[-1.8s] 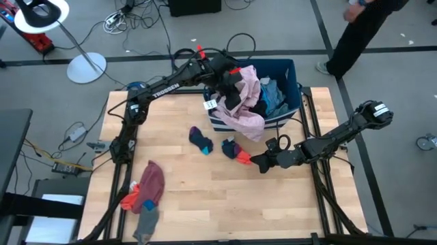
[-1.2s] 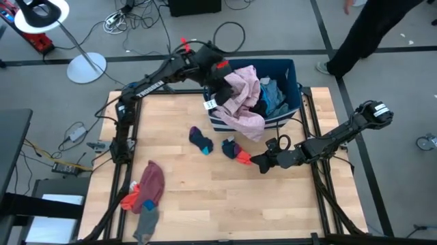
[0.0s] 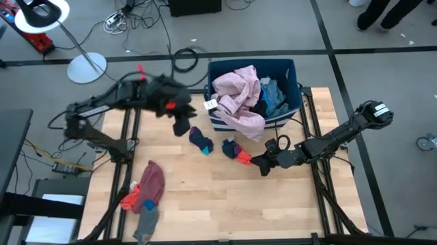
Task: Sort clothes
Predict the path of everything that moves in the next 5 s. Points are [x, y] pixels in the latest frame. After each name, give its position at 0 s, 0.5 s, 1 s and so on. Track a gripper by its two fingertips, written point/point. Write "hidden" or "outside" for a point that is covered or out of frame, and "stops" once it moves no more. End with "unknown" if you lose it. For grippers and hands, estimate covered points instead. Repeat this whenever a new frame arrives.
navy and teal sock with tag: [231, 148] [231, 148] [231, 148] [231, 148] [231, 148] [231, 148] [231, 147] [229, 140] [234, 117] [247, 97] [255, 86]
robot's left gripper: [196, 110]/[197, 114] [179, 136]/[180, 139] [185, 142]/[186, 145] [182, 140]/[183, 144] [179, 141]/[179, 145] stops
robot's right gripper: [250, 161]/[251, 160] [249, 157]/[250, 155] [250, 159]/[250, 159] [247, 165]/[247, 165] [236, 162]/[237, 159] [226, 156]/[229, 150] [229, 155]/[230, 150] [225, 147]/[225, 146] [237, 114]/[237, 114] [253, 88]/[253, 88] [252, 92]/[252, 92]

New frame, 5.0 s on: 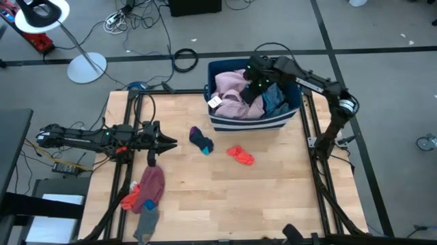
red sock: [240, 154] [240, 154] [240, 154] [240, 154] [240, 154] [240, 154] [240, 154] hidden [237, 152] [246, 129] [257, 98]
robot's right gripper: [252, 92]/[252, 92] [252, 101]/[252, 101] [258, 89]/[263, 86] [264, 94]/[270, 89] [255, 123]/[258, 116] [245, 153]/[247, 145] [241, 162]/[244, 156] [236, 158]/[240, 153] [240, 157]/[240, 157] [251, 135]/[251, 135] [265, 93]/[265, 92]

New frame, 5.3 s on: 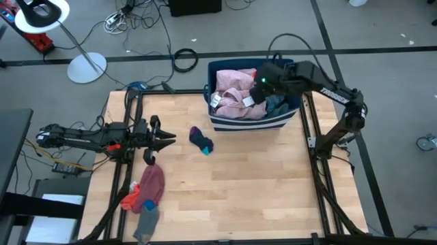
red sock: [264, 80] [274, 92] [277, 96] stops
maroon cloth: [150, 187] [150, 187] [150, 187] [150, 187] [150, 187] [150, 187] [150, 187] [150, 187] [151, 189] [161, 178] [180, 153]
robot's left gripper: [176, 136]/[176, 141] [176, 136]/[176, 141] [177, 137]/[176, 141] [175, 136]/[175, 140] [176, 139]/[176, 144] [168, 148]/[169, 152] [152, 158]/[155, 161] [154, 169]/[157, 172] [155, 175]/[156, 176] [166, 172]/[166, 173] [176, 141]/[176, 141]
robot's right gripper: [266, 86]/[267, 85] [265, 81]/[271, 78] [265, 92]/[272, 88] [266, 121]/[274, 116] [255, 154]/[262, 150] [250, 161]/[257, 156] [250, 160]/[257, 156] [251, 160]/[257, 156] [250, 160]/[257, 156] [252, 171]/[256, 167] [258, 172]/[261, 169]

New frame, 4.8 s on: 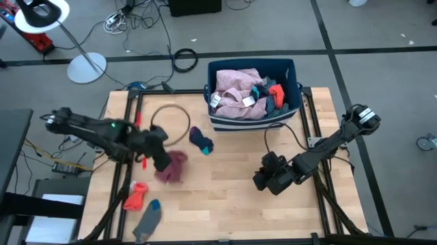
maroon cloth: [171, 166] [194, 133] [228, 77] [235, 79] [242, 81] [247, 82] [244, 83] stops
robot's left gripper: [169, 155]/[169, 155] [194, 115]/[194, 115] [224, 53]/[224, 53] [232, 81]/[232, 81] [231, 98]/[232, 99] [235, 86]/[239, 91] [227, 85]/[231, 91] [213, 96]/[216, 103] [201, 112]/[204, 119] [195, 133]/[198, 139] [198, 132]/[200, 137]
robot's right gripper: [255, 173]/[260, 170] [262, 170]/[265, 167] [262, 169]/[265, 167] [260, 167]/[262, 165] [258, 169]/[260, 166] [258, 170]/[260, 167] [255, 168]/[257, 165] [252, 167]/[253, 164] [251, 167]/[253, 164] [249, 165]/[251, 163] [248, 165]/[250, 163]

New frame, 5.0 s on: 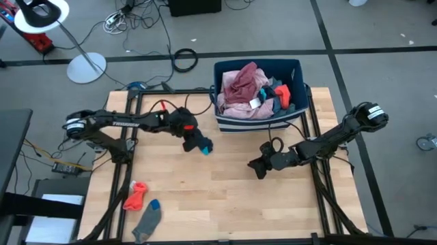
navy and teal sock: [201, 141] [202, 142] [207, 135] [215, 122] [223, 109] [257, 86] [277, 85] [274, 93] [272, 97] stops
robot's left gripper: [198, 132]/[200, 137] [199, 139]/[199, 144] [202, 143]/[202, 143] [203, 137]/[203, 137] [210, 111]/[210, 111] [244, 74]/[244, 74] [269, 75]/[269, 77] [264, 75]/[267, 80] [227, 93]/[230, 100] [185, 125]/[189, 132] [166, 161]/[169, 166]

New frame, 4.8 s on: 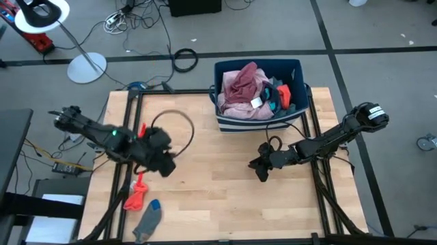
red sock with tag: [136, 197] [136, 197] [136, 197] [138, 199] [142, 198] [155, 184] [189, 152] [232, 111] [265, 82] [269, 87] [271, 89]
robot's left gripper: [173, 146]/[177, 152] [155, 174]/[159, 179] [141, 185]/[144, 190] [139, 186]/[142, 191] [146, 193]/[146, 193] [157, 177]/[157, 177] [188, 146]/[188, 146] [235, 98]/[235, 98] [263, 74]/[263, 74] [267, 76]/[271, 79] [262, 84]/[265, 87]
robot's right gripper: [248, 166]/[249, 163] [248, 166]/[249, 163] [248, 166]/[249, 163] [245, 166]/[247, 164] [245, 166]/[246, 164] [245, 166]/[247, 164] [256, 176]/[257, 173] [255, 171]/[256, 168] stops

